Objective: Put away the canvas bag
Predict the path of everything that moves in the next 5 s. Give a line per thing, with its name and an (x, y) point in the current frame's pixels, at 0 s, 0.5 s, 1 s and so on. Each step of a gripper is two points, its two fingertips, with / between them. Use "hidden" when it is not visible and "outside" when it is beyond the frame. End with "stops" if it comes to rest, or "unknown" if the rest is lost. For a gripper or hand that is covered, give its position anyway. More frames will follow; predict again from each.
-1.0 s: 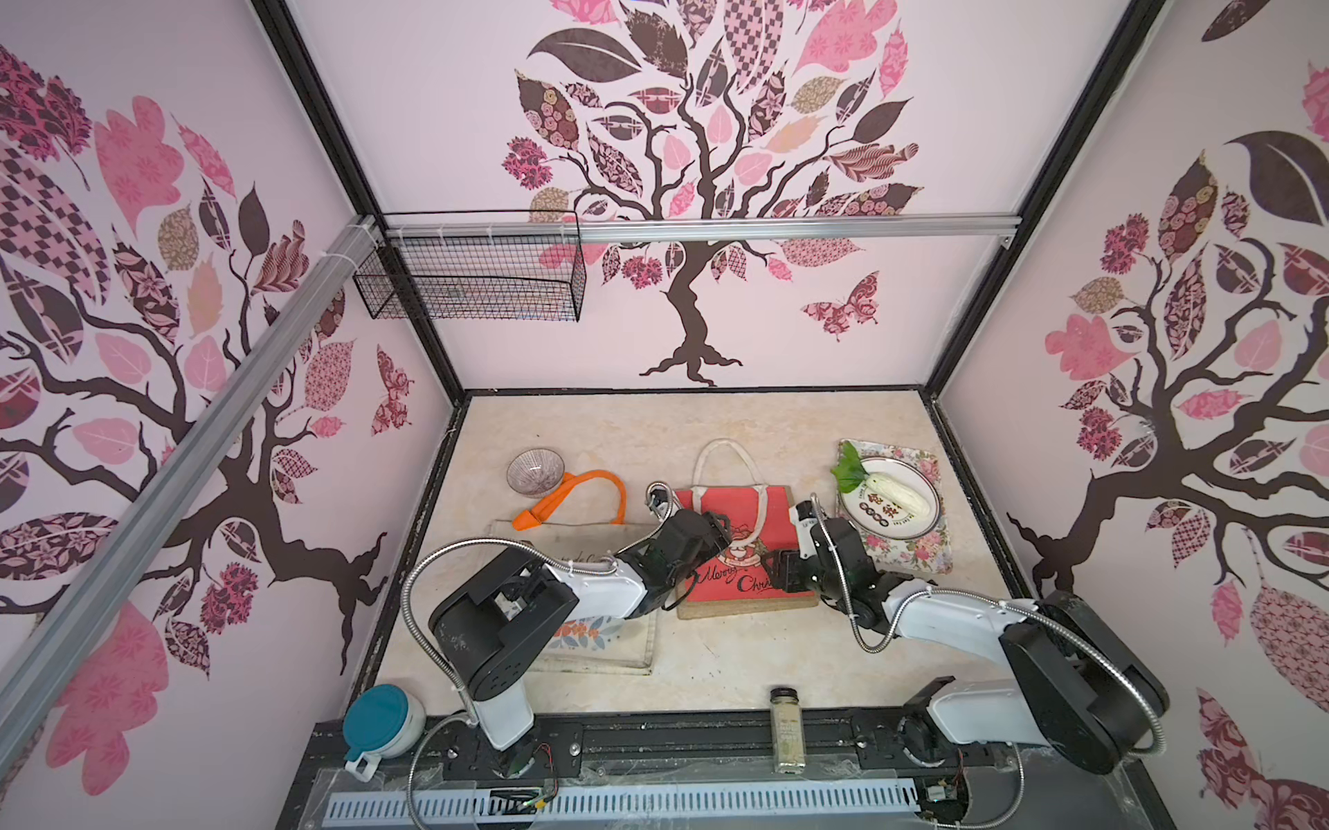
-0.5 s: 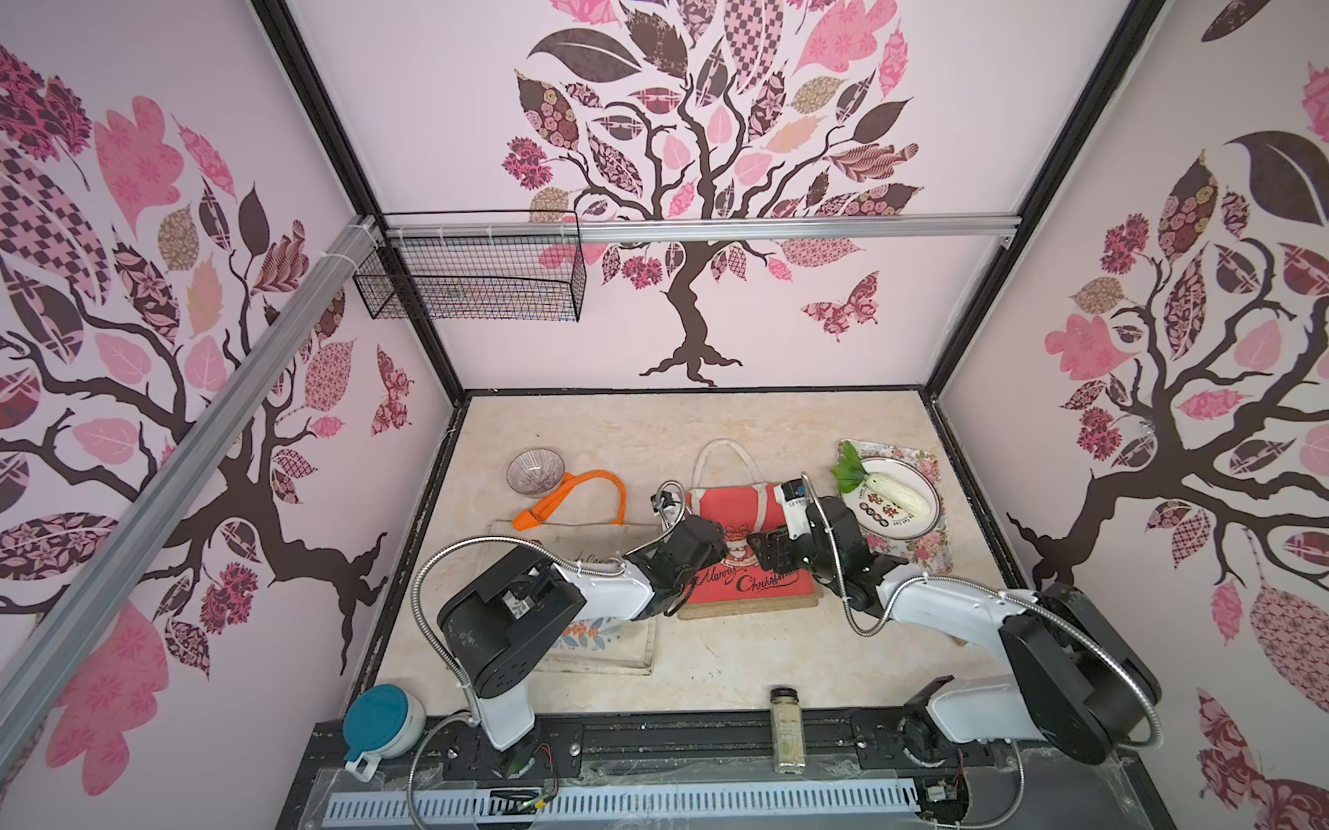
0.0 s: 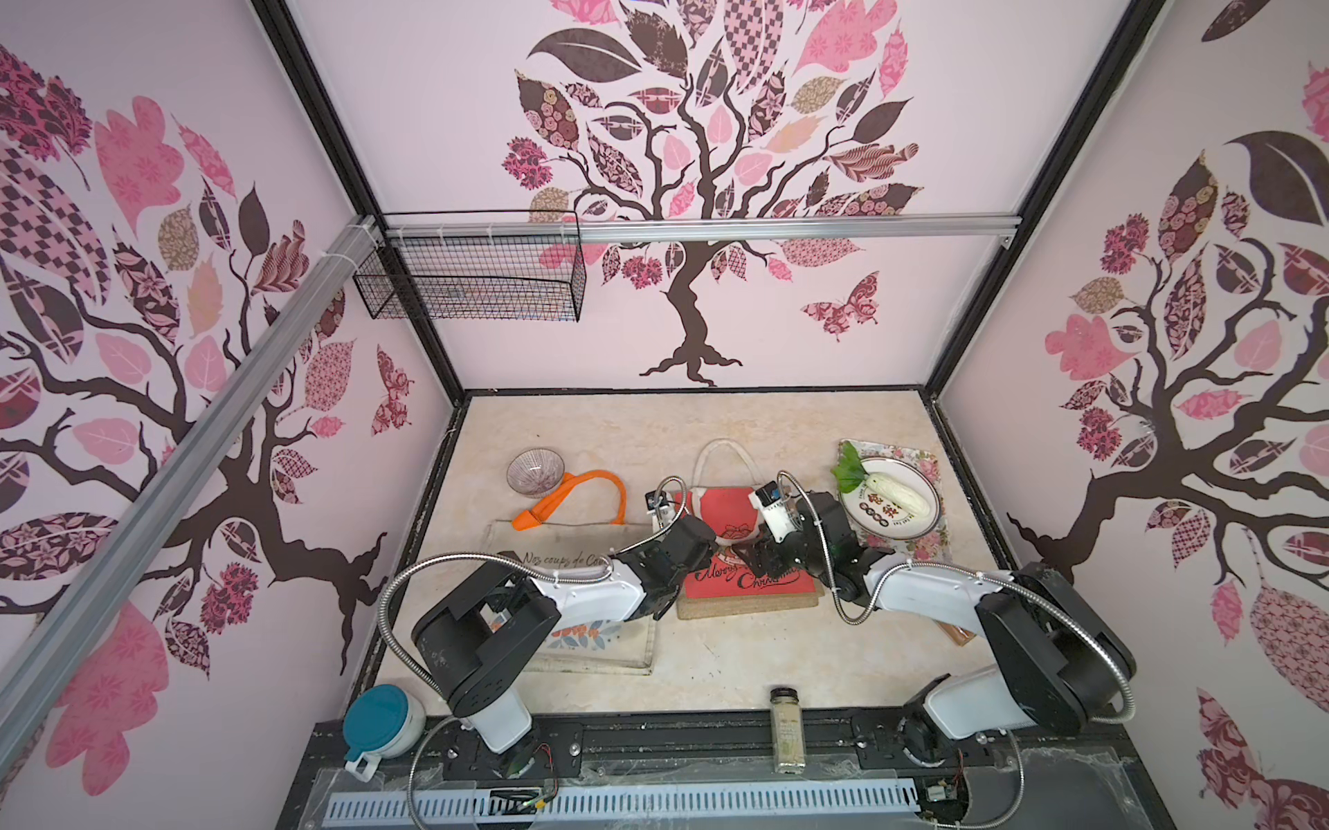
robot's left gripper: (678, 541)/(698, 535) (675, 549)/(691, 545) (674, 550)/(687, 546) (682, 554)/(693, 551) (692, 559)/(702, 558) (687, 562)/(695, 562) (674, 557)/(684, 557) (678, 561)/(688, 561) (678, 546)/(690, 546) (667, 520)/(693, 519) (551, 476)/(603, 463)
robot's right gripper: (735, 551)/(760, 530) (714, 538)/(729, 517) (728, 558)/(737, 536) (729, 544)/(730, 541) (730, 480)/(735, 470) (720, 455)/(747, 421) (741, 479)/(771, 451) (760, 496)/(796, 474) (772, 517)/(809, 500) (781, 514)/(826, 503) (796, 527)/(843, 521)

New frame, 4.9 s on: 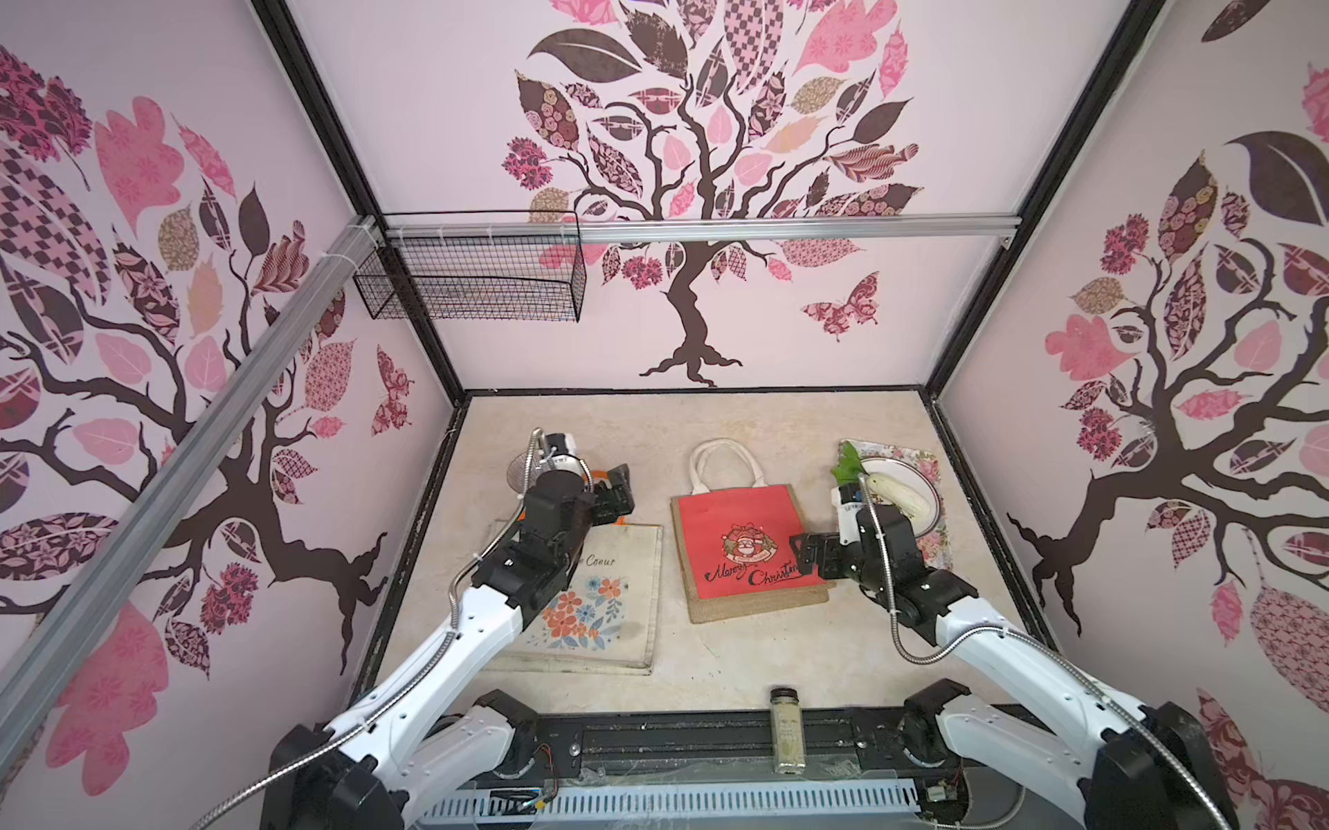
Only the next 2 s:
robot's left gripper: (578, 479)/(629, 469) (496, 491)/(550, 479) (493, 515)/(542, 504) (506, 501)/(555, 495) (509, 502)/(558, 497)
robot's right gripper: (792, 544)/(838, 539) (847, 492)/(901, 494) (845, 505)/(897, 505) (851, 492)/(901, 494) (849, 491)/(899, 492)

